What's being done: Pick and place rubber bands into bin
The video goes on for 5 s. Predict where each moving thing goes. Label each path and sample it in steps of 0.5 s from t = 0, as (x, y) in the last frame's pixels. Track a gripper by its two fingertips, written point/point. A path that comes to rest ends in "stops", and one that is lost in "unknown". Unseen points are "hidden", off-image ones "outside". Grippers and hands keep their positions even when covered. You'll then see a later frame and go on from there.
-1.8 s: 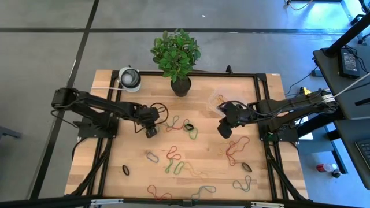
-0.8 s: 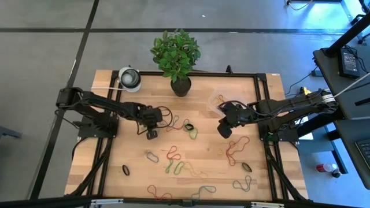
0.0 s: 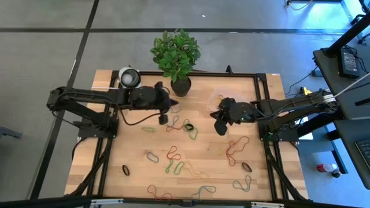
small blue rubber band: (176, 107) hidden hidden hidden hidden hidden (223, 105) stops
robot's left gripper: (179, 102)/(179, 102) (211, 96)/(211, 96) (233, 95)/(233, 95) (229, 101)/(229, 103) (232, 103)/(234, 107) (224, 113)/(224, 113) (214, 119)/(214, 119) (185, 117)/(185, 117) (168, 113)/(168, 113) stops
robot's right gripper: (210, 116)/(211, 115) (235, 116)/(235, 116) (245, 119)/(245, 118) (246, 118)/(246, 118) (246, 118)/(246, 118) (245, 117)/(245, 116) (241, 119)/(241, 119) (241, 131)/(242, 131) (242, 147)/(246, 146) (244, 147)/(245, 147) (244, 141)/(244, 141)

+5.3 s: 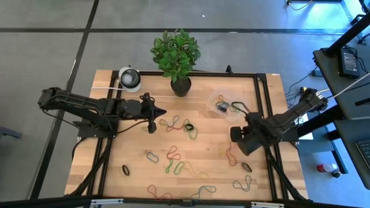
red rubber band: hidden hidden hidden (230, 101) (227, 107) stops
robot's left gripper: (167, 112)/(167, 112) (167, 111)/(167, 111) (167, 111)/(167, 111) (167, 112)/(167, 112) (167, 112)/(167, 112) (167, 112)/(167, 112) (165, 113)/(166, 117) (155, 119)/(155, 121) (150, 133)/(153, 136) (133, 151)/(139, 153) (121, 165)/(127, 167)
robot's right gripper: (245, 133)/(245, 133) (236, 113)/(236, 113) (235, 92)/(235, 92) (234, 90)/(234, 90) (235, 106)/(236, 105) (229, 103)/(233, 101) (217, 120)/(218, 119) (218, 140)/(218, 139) (225, 143)/(225, 143) (227, 147)/(227, 147) (228, 149)/(228, 149)

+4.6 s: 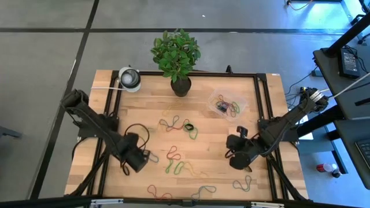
black rubber band: (125, 170) hidden hidden hidden hidden hidden (226, 99) (223, 103) stops
robot's left gripper: (129, 155)/(135, 157) (122, 166)/(127, 168) (122, 166)/(124, 169) (137, 166)/(137, 166) (175, 135)/(175, 135) (216, 99)/(216, 99) (227, 102)/(227, 102) (221, 100)/(222, 104) (219, 97)/(221, 101) (201, 106)/(201, 107) (179, 138)/(179, 138)
robot's right gripper: (227, 148)/(227, 148) (228, 150)/(228, 149) (227, 151)/(227, 150) (226, 151)/(226, 151) (226, 151)/(226, 151) (225, 149)/(225, 149) (222, 142)/(222, 142) (221, 141)/(221, 140) (226, 139)/(226, 139) (229, 141)/(229, 141) (225, 143)/(225, 143)

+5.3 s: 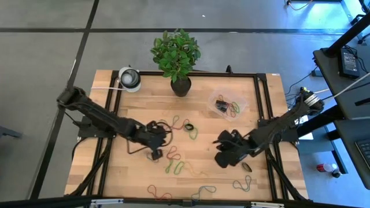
yellow rubber band: (195, 170) (195, 170) (195, 170) hidden hidden (221, 120) (231, 104) (228, 106) hidden hidden hidden
robot's left gripper: (165, 142)/(165, 142) (152, 140)/(152, 140) (148, 141)/(148, 141) (149, 141)/(149, 141) (152, 142)/(152, 142) (156, 137)/(156, 137) (163, 126)/(163, 126) (165, 124)/(165, 124) stops
robot's right gripper: (216, 149)/(216, 149) (191, 161)/(191, 159) (187, 166)/(187, 162) (189, 162)/(189, 162) (196, 150)/(196, 150) (224, 115)/(224, 115) (236, 99)/(236, 99) (231, 105)/(231, 105) (229, 106)/(229, 106) (228, 108)/(230, 106) (229, 107)/(232, 104)

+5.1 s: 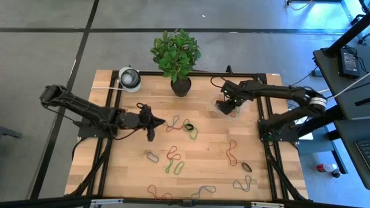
robot's left gripper: (165, 121)/(165, 121) (165, 118)/(165, 118) (150, 117)/(150, 117) (147, 124)/(147, 129) (147, 128)/(147, 129) (169, 117)/(169, 117) (197, 101)/(197, 101) (229, 94)/(229, 94) (227, 102)/(228, 103) (223, 100)/(226, 103) (221, 105)/(221, 105)
robot's right gripper: (229, 106)/(233, 104) (228, 101)/(229, 101) (214, 118)/(214, 118) (211, 120)/(211, 120) (211, 120)/(211, 120) (217, 120)/(217, 119) (232, 120)/(232, 120) (237, 119)/(238, 119) (239, 121)/(239, 121) stops

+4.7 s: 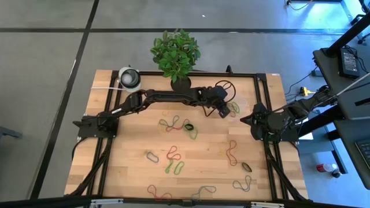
long blue rubber band: (203, 192) (203, 192) (203, 192) (203, 192) hidden hidden hidden hidden hidden hidden (232, 111)
robot's left gripper: (225, 102)/(227, 105) (211, 108)/(211, 108) (184, 121)/(184, 121) (155, 127)/(155, 127) (152, 130)/(152, 130) (152, 132)/(152, 132) (152, 132)/(152, 132) (152, 131)/(152, 131) (152, 129)/(152, 129) (153, 119)/(153, 119) (153, 117)/(153, 117)
robot's right gripper: (240, 121)/(240, 121) (241, 122)/(241, 122) (236, 137)/(236, 137) (225, 165)/(225, 165) (206, 183)/(206, 180) (204, 190)/(203, 186) (206, 188)/(206, 188) (222, 159)/(222, 159) (237, 116)/(237, 116) (231, 106)/(231, 106) (229, 108)/(230, 106)

